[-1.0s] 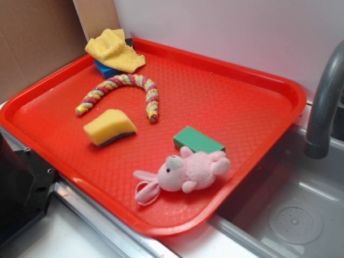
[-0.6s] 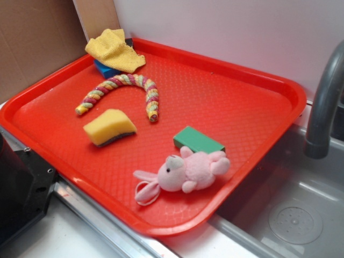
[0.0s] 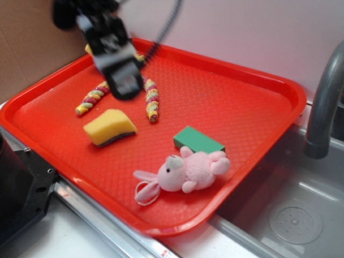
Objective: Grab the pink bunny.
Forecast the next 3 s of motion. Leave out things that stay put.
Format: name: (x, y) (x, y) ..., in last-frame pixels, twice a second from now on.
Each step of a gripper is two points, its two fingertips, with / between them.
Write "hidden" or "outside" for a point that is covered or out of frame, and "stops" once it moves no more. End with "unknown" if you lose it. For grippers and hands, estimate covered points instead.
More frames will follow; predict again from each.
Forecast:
pink plush bunny: (186, 173) (186, 173) (186, 173) (185, 173) (150, 137) (107, 90) (63, 44)
green block: (199, 144) (199, 144) (199, 144) (202, 144) (208, 141) (214, 139) (221, 136)
robot's right gripper: (113, 64)/(124, 94) (143, 93)/(149, 130) (153, 131)/(156, 172) (181, 164)/(182, 205) (194, 176)/(197, 212) (142, 128)/(150, 155) (75, 57)/(94, 72)

